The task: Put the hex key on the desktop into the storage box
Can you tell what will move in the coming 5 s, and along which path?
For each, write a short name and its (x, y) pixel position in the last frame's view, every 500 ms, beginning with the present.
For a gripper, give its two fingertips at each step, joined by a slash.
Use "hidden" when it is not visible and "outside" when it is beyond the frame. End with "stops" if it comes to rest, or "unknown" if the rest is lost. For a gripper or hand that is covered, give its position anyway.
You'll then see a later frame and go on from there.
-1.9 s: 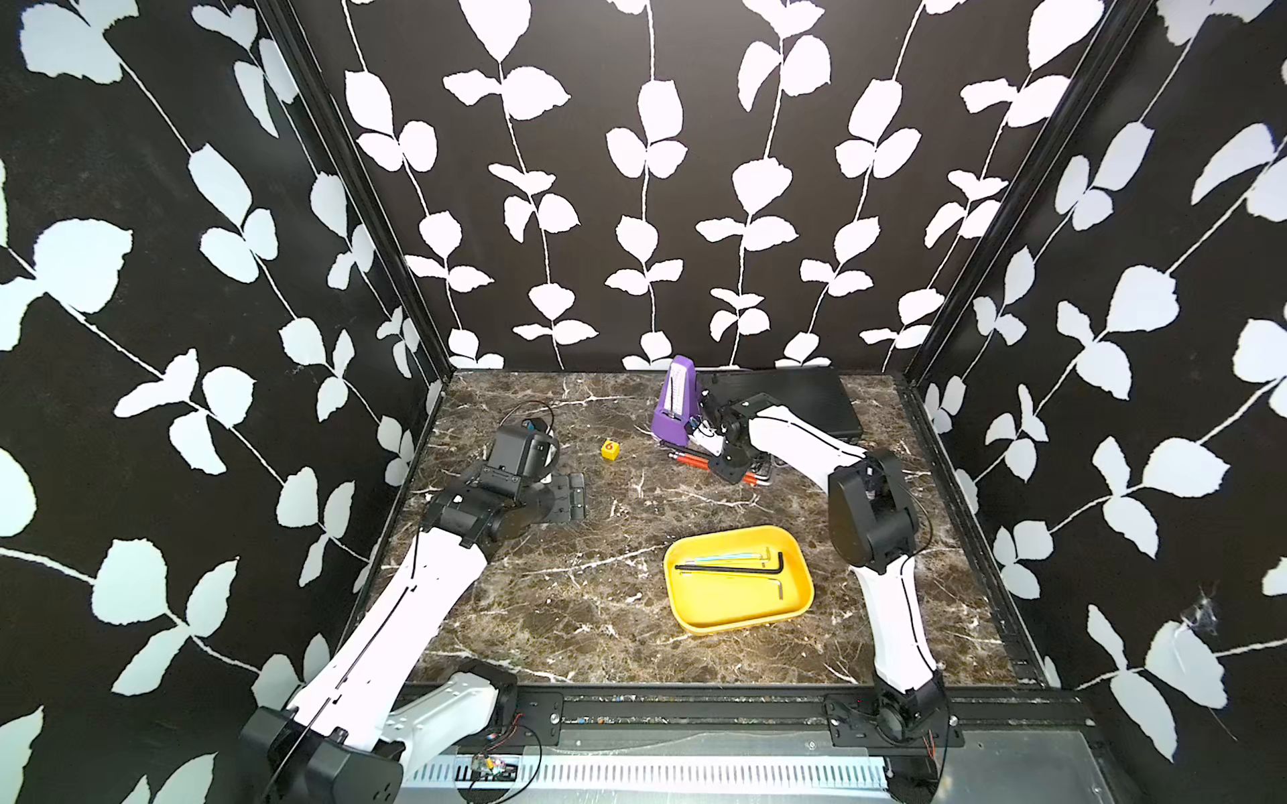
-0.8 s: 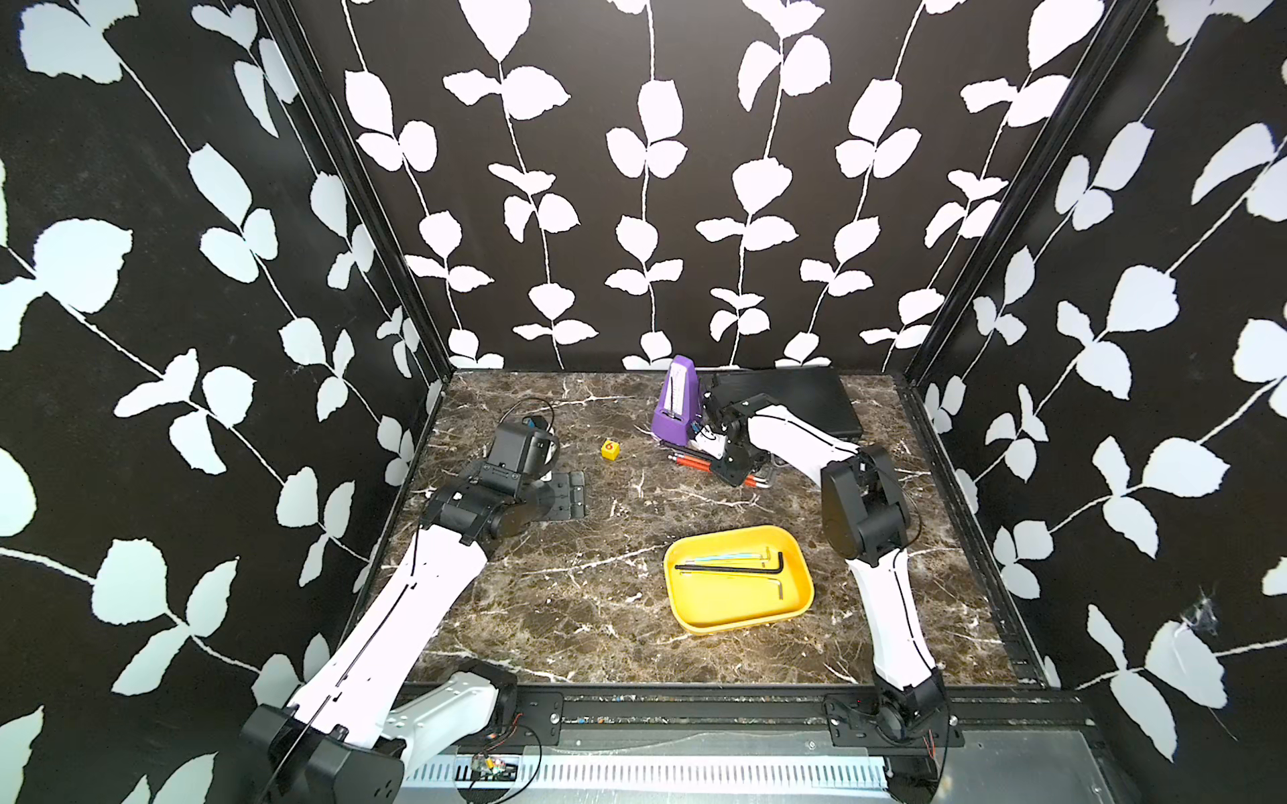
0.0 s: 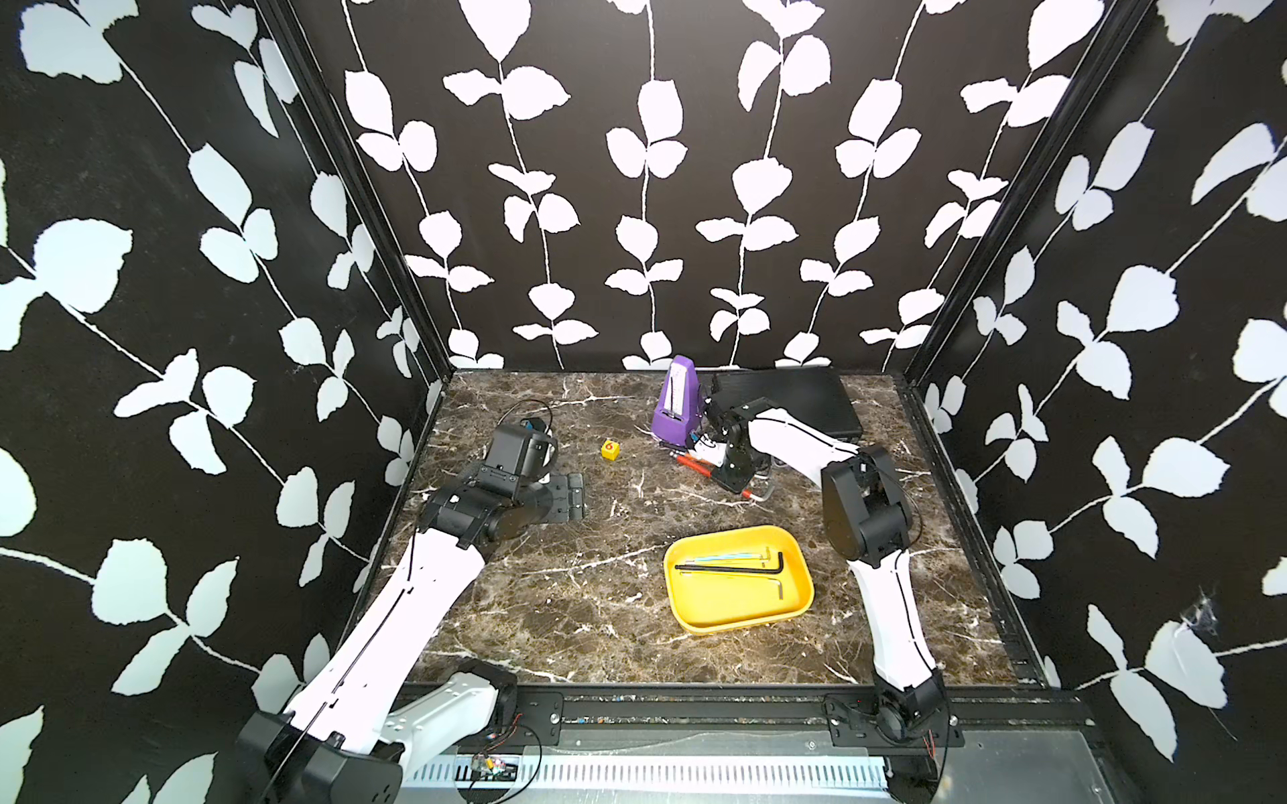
red hex key: (720, 478) (718, 482) (716, 466) (727, 521) (737, 570) (740, 577) (739, 582) (737, 583) stops
right gripper: (730, 488)/(734, 480) (726, 492)/(730, 484) (730, 480)/(734, 472) (744, 536)/(748, 527) (756, 585)/(760, 575) (754, 589)/(758, 579) (753, 593)/(756, 583) (754, 593)/(756, 583) (752, 593)/(755, 583) (752, 592)/(756, 579) (747, 566)/(754, 553)

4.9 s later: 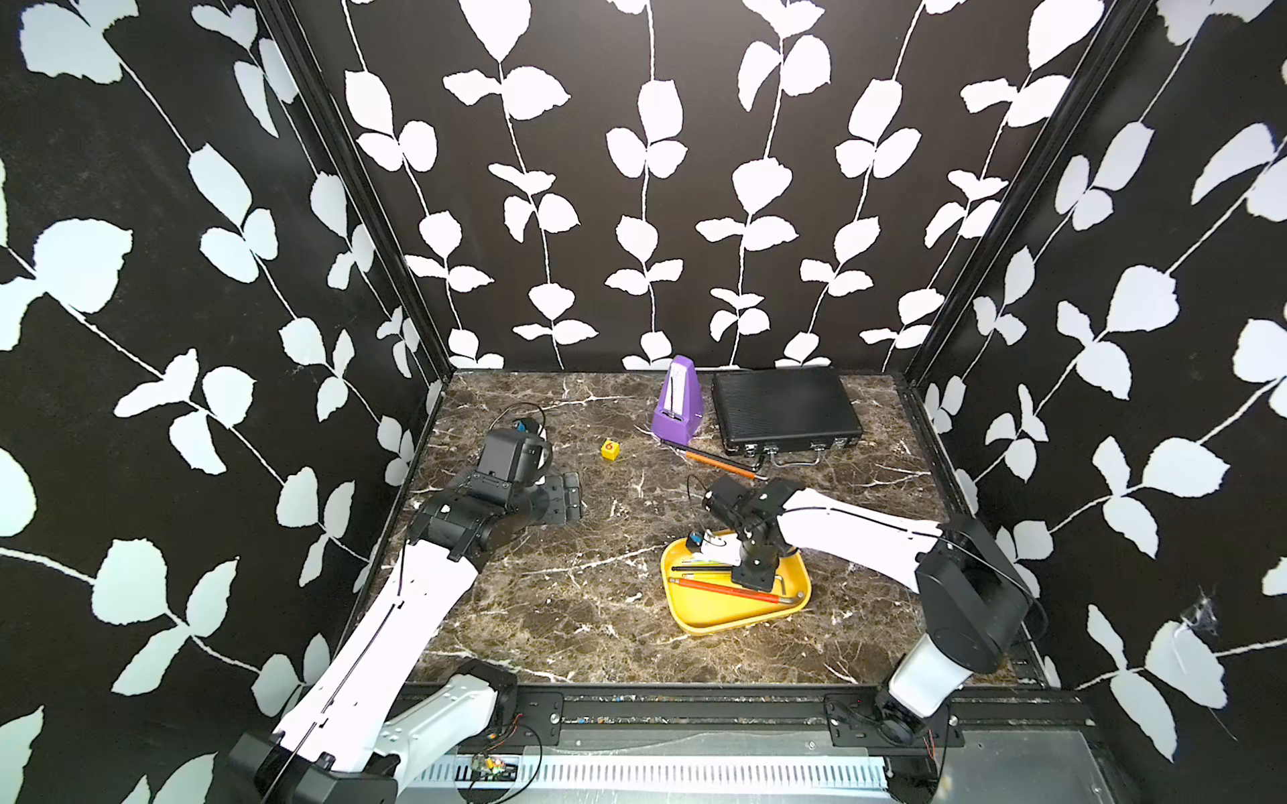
orange hex key: (724, 466) (724, 466) (724, 466) (724, 466) (724, 466) (723, 469) (720, 472) (718, 474) (715, 474) (716, 473) (744, 547)
right gripper: (750, 583)/(756, 569) (740, 521)/(748, 509) (734, 486)/(742, 474) (732, 475)/(740, 464) (732, 474)/(739, 464) (732, 476)/(737, 469) (732, 481)/(736, 475) (730, 486)/(734, 478) (725, 485)/(729, 477) (746, 490)/(750, 482) (773, 557)/(775, 549)

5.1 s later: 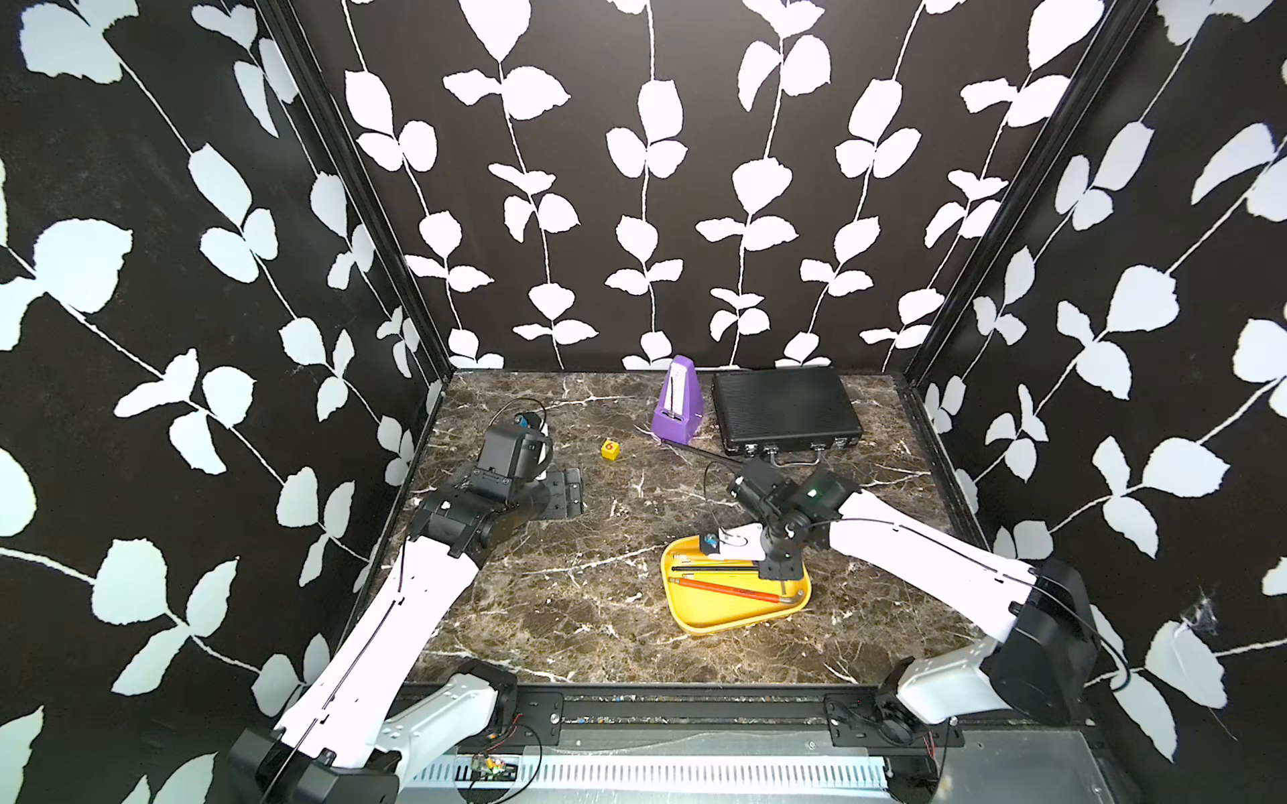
orange hex key: (750, 563) (738, 577) stops
left gripper: (577, 515)/(577, 474) (575, 517)/(575, 476) (575, 517)/(575, 476) (575, 517)/(575, 476) (573, 521)/(573, 479) (570, 534)/(571, 492) (575, 546)/(579, 503) stops
right gripper: (778, 571)/(780, 563) (760, 583)/(762, 575) (752, 587)/(754, 577) (746, 550)/(751, 538) (733, 491)/(741, 479) (722, 472)/(730, 460) (713, 467)/(722, 455) (716, 465)/(722, 455) (714, 471)/(718, 463) stops

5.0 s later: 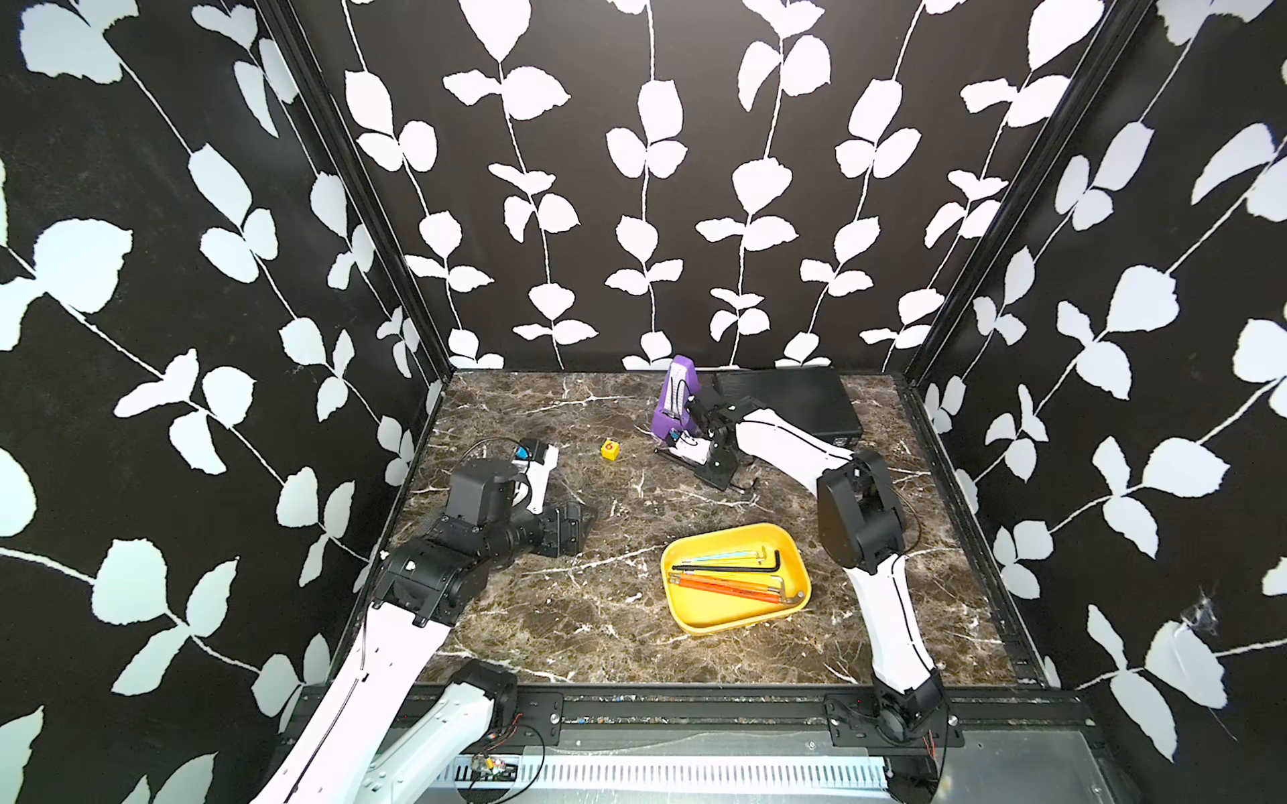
large black hex key: (708, 470) (718, 468) (740, 549) (740, 569) (736, 574) stops
left gripper: (575, 551)/(583, 507) (575, 551)/(583, 505) (575, 547)/(591, 503) (577, 543)/(593, 498) (576, 543)/(592, 498) (576, 544)/(592, 498) (577, 543)/(593, 496) (577, 509)/(580, 465) (571, 499)/(572, 466) (505, 490)/(561, 486) (481, 490)/(553, 492)
right gripper: (712, 478)/(716, 470) (738, 484)/(742, 476) (764, 563)/(768, 553) (768, 581)/(770, 571) (758, 584)/(761, 573) (748, 587)/(751, 576) (742, 581)/(748, 567) (794, 495)/(795, 470) (835, 504)/(893, 503) (835, 501)/(909, 502) (833, 498)/(907, 498)

